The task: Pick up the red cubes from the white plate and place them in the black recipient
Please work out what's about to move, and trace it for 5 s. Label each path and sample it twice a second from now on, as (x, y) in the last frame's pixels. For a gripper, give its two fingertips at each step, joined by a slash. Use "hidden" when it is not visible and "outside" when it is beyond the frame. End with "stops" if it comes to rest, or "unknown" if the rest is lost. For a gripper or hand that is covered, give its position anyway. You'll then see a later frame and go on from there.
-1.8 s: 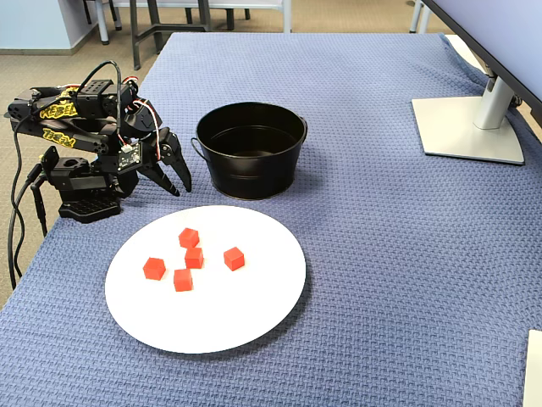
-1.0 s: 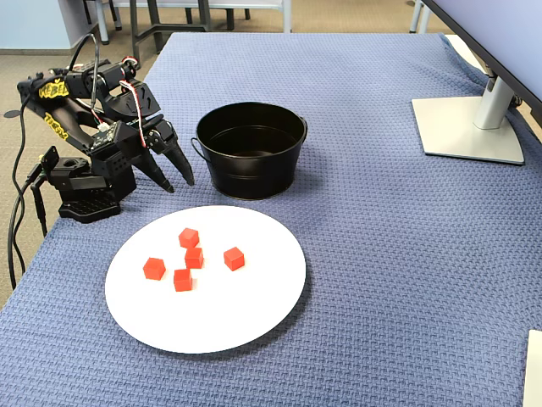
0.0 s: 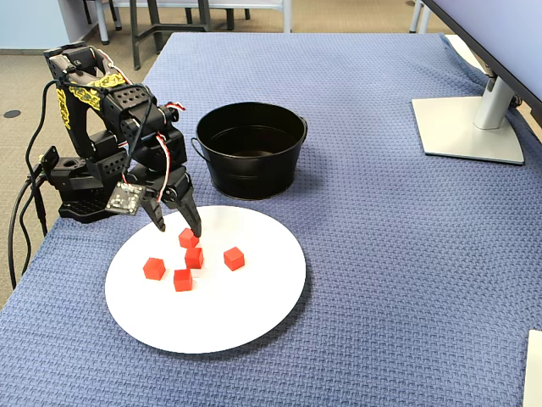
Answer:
red cube: (189, 238) (189, 238) (189, 238) (188, 221) (187, 199) (239, 136) (262, 150) stops
gripper: (168, 234)/(189, 238) (173, 243)/(191, 247) (179, 240)/(193, 242) (184, 240)/(187, 240) (187, 201)/(189, 201) (239, 138)/(241, 137) (233, 146)/(254, 138) (185, 231)/(212, 227) (183, 252)/(208, 246) (176, 264)/(202, 262) (181, 266)/(201, 265)

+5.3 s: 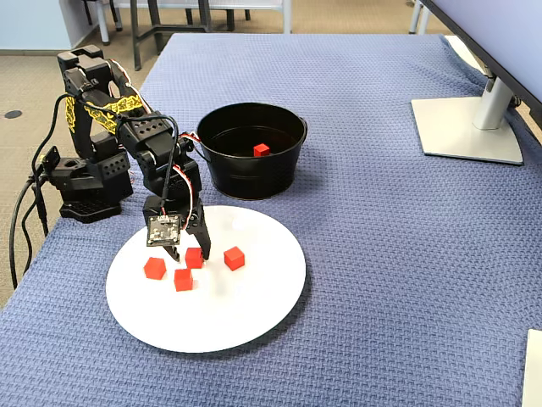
red cube: (194, 258) (194, 258) (194, 258) (194, 258) (193, 258) (199, 226) (234, 155) (234, 151) hidden hidden hidden
gripper: (183, 264)/(197, 263) (184, 264)/(195, 263) (191, 265)/(202, 264) (190, 265)/(202, 264) (188, 265)/(196, 264) (194, 236)/(196, 236) (242, 147)/(244, 146) (229, 137)/(252, 123) (207, 227)/(230, 226) (219, 248)/(242, 237) (225, 258)/(243, 247)

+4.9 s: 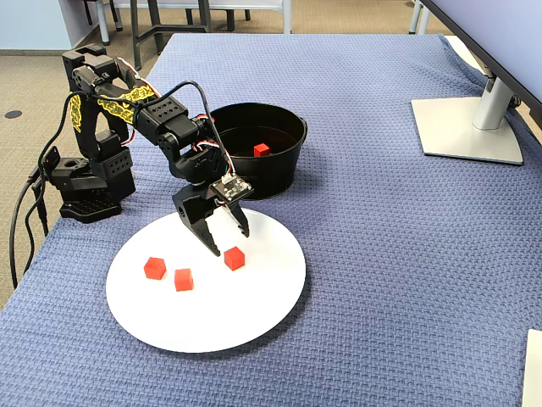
red cube: (234, 259) (234, 259) (234, 259) (236, 249) (251, 199) (265, 156) (271, 156) stops
gripper: (224, 258)/(242, 247) (225, 267)/(240, 257) (231, 271)/(241, 265) (235, 261)/(238, 259) (240, 156)/(242, 154) (242, 142)/(267, 122) (186, 239)/(199, 236) (165, 279)/(195, 274) (165, 286)/(205, 279) (174, 289)/(206, 283) (178, 289)/(193, 286)

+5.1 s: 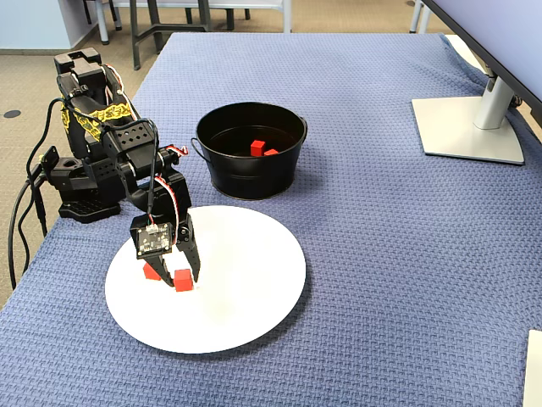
red cube: (183, 280) (190, 248) (234, 160) (243, 137) (237, 145) (231, 152) stops
red cube: (154, 269) (154, 269) (154, 269) (154, 269) (154, 269) (154, 269) (154, 269) (154, 269) (155, 267) (169, 240) (220, 157)
gripper: (178, 289)/(185, 287) (181, 266)/(184, 265) (244, 156)/(247, 155) (238, 133)/(260, 119) (203, 222)/(235, 214) (156, 252)/(183, 256) (146, 256)/(175, 257) (144, 272)/(170, 273) (146, 275)/(158, 275) (163, 255)/(166, 255) (223, 162)/(226, 161)

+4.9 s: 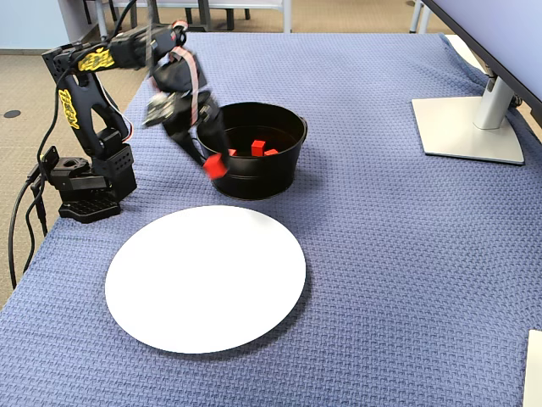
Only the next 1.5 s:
red cube: (215, 166) (239, 120) (251, 142) (261, 159)
gripper: (212, 178)/(215, 177) (239, 126)/(245, 122) (209, 158)/(231, 146) (186, 195)/(198, 190)

